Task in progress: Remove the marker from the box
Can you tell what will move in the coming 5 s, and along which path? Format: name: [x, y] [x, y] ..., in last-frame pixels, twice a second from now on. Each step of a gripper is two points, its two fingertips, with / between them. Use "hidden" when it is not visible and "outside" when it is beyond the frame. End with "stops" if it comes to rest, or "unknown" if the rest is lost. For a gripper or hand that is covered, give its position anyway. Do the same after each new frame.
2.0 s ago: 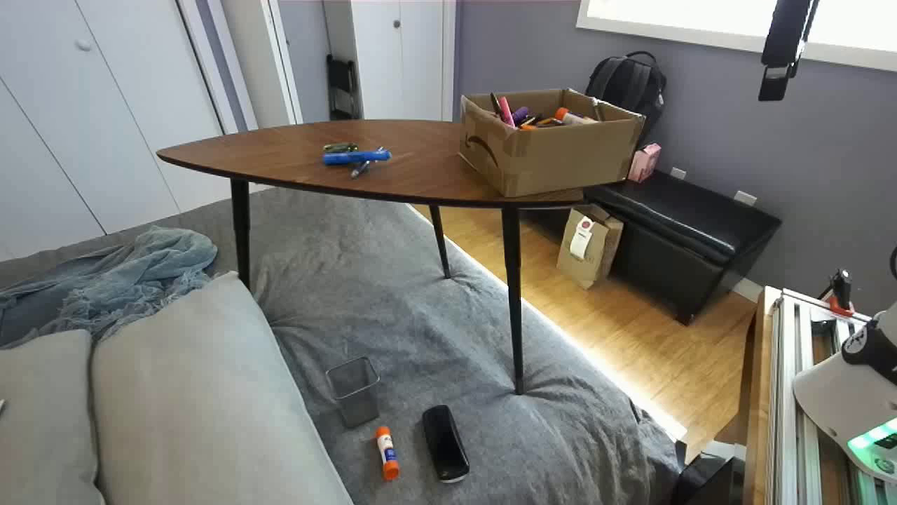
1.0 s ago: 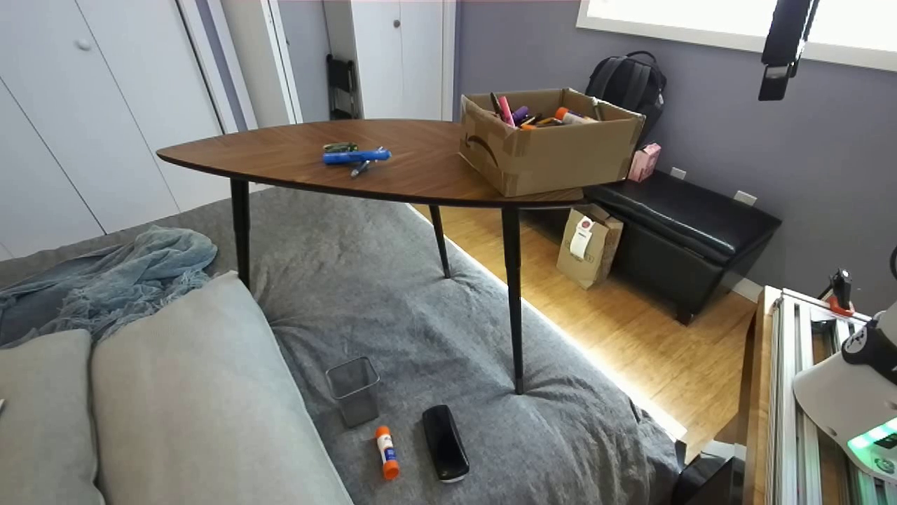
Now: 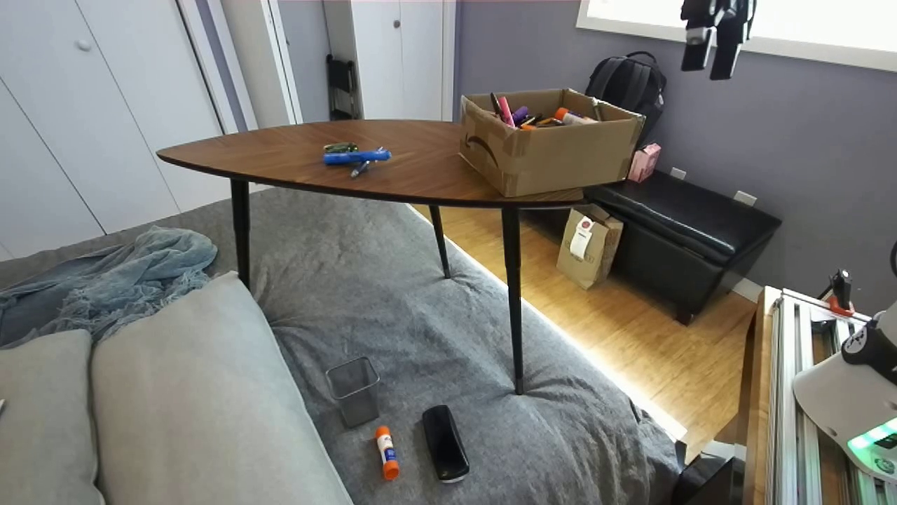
dark marker with pale tip: hidden hidden hidden hidden hidden hidden hidden hidden hidden [559, 115] [541, 90]
gripper: [720, 79]/[694, 72] [655, 79]/[615, 70] [637, 83]/[596, 75] [633, 90]/[592, 83] [611, 110]/[576, 106] [588, 121]/[574, 120] [581, 134]/[570, 133] [580, 140]/[566, 139] [575, 142]/[568, 142] [570, 117]/[563, 117] [543, 97]/[537, 95]

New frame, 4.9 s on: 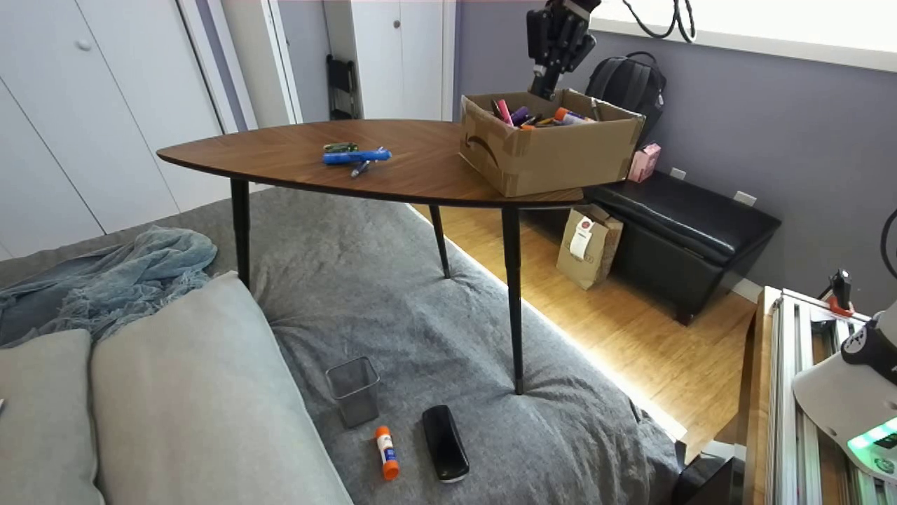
dark marker with pale tip: [541, 90] [526, 86] [451, 79] [377, 88] [370, 98] [363, 108] [364, 119] [371, 132] [376, 143] [382, 145] [397, 150]
silver pen: [367, 163] [367, 163] [367, 163] [367, 163] [367, 163] [367, 163] [369, 161] [372, 159] [376, 157] [389, 161] [399, 170]
gripper: [544, 98]/[538, 96] [541, 96]/[535, 94] [452, 84]/[444, 81] [374, 99]/[364, 95] [364, 116]/[354, 112] [366, 118]/[357, 114] [371, 121]/[363, 117] [380, 140]/[373, 136] [380, 145]/[373, 142] [384, 147]/[377, 145] [402, 153]/[394, 152]

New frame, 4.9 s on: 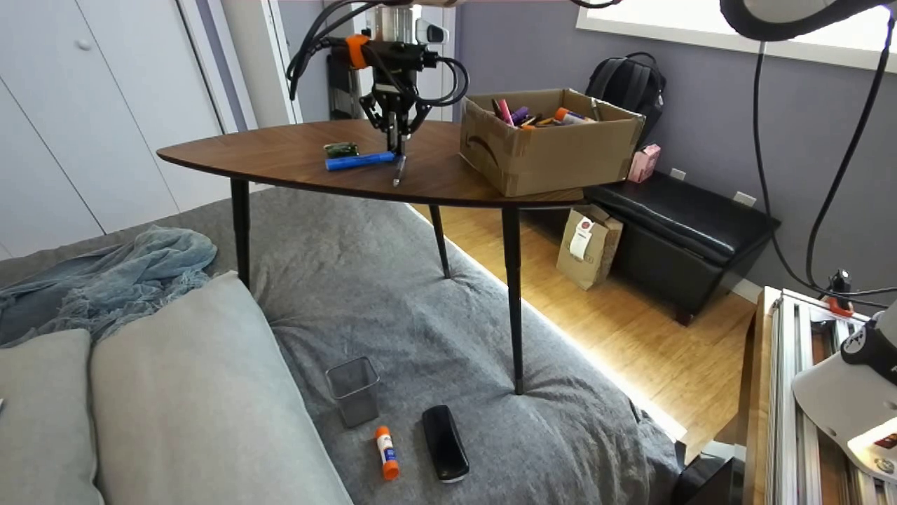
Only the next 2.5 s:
gripper: [400, 153]/[393, 152] [397, 150]/[390, 149] [401, 152]/[382, 149] [403, 127]/[360, 120] [409, 79]/[357, 72] [432, 47]/[384, 44]

